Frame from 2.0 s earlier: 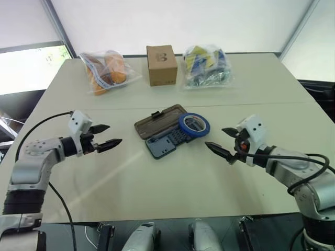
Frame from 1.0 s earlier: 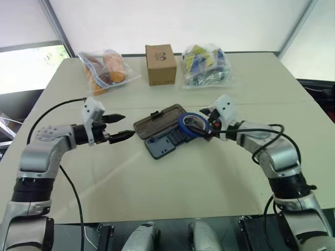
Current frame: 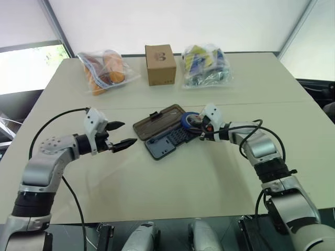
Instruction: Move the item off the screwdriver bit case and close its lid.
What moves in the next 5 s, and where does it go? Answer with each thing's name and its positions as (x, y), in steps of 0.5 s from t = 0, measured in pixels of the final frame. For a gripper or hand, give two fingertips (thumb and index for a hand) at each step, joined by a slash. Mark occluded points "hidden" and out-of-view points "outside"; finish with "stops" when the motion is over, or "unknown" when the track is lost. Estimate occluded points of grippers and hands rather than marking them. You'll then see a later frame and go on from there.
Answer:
blue tape roll: (196, 123) (227, 122) (266, 120) (283, 122) (290, 125) stops
screwdriver bit case: (167, 131) (167, 131) (167, 131) (167, 131) (167, 131) (167, 131) (168, 131) (169, 131) (170, 147) (171, 157) (172, 157)
left gripper: (125, 123)/(138, 139) (133, 124)/(145, 140) (143, 124)/(154, 141) (136, 118)/(148, 133) (134, 107)/(147, 118) (137, 109)/(147, 117) (143, 116)/(150, 122) (146, 121)/(148, 123) (151, 128)/(152, 131) (154, 131)/(156, 136) (157, 121)/(158, 140)
right gripper: (192, 122)/(187, 129) (219, 117)/(216, 124) (254, 111)/(252, 119) (269, 107)/(267, 119) (230, 107)/(214, 120) (217, 109)/(198, 121) (215, 111)/(196, 123) (214, 112)/(196, 124) (224, 131)/(209, 146) (229, 141)/(216, 160) (225, 142)/(213, 161)

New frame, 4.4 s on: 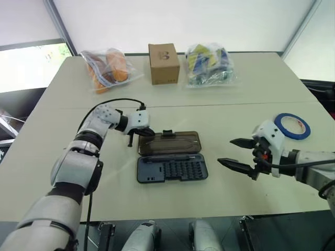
screwdriver bit case: (171, 157) (172, 157) (169, 158) (170, 158) (171, 157) (171, 157) (166, 161) (167, 151) (165, 147) (163, 144) (162, 144)
left gripper: (154, 133)/(155, 135) (157, 123)/(157, 139) (152, 129)/(153, 141) (150, 153)/(151, 159) (151, 171)/(151, 174) (152, 172)/(152, 174) (144, 169)/(144, 171) (146, 166)/(146, 168) (130, 131)/(130, 133) (130, 117)/(131, 120) (142, 125)/(144, 128)
right gripper: (230, 141)/(217, 159) (226, 142)/(213, 160) (218, 128)/(205, 145) (205, 115)/(193, 130) (195, 118)/(185, 133) (191, 122)/(183, 138) (184, 135)/(183, 139) (181, 122)/(181, 125) (183, 121)/(183, 123) (183, 118)/(183, 122) (193, 104)/(188, 122)
human hand: outside outside outside (300, 80)/(295, 76) outside outside (320, 65)/(317, 64) outside outside outside outside

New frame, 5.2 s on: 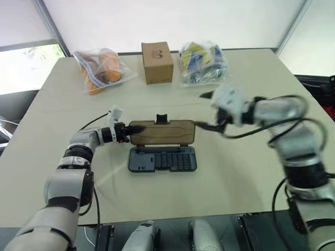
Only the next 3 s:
screwdriver bit case: (162, 145) (163, 159) (165, 159) (166, 159) (166, 157) (163, 159) (166, 160)
left gripper: (144, 127)/(146, 128) (140, 179)/(140, 181) (148, 108)/(149, 109) (162, 133)/(162, 134) (166, 142)/(167, 144) (164, 145)/(165, 147) (168, 144)/(169, 146)
right gripper: (199, 96)/(192, 122) (210, 98)/(198, 121) (176, 146)/(170, 160) (162, 166)/(160, 168) stops

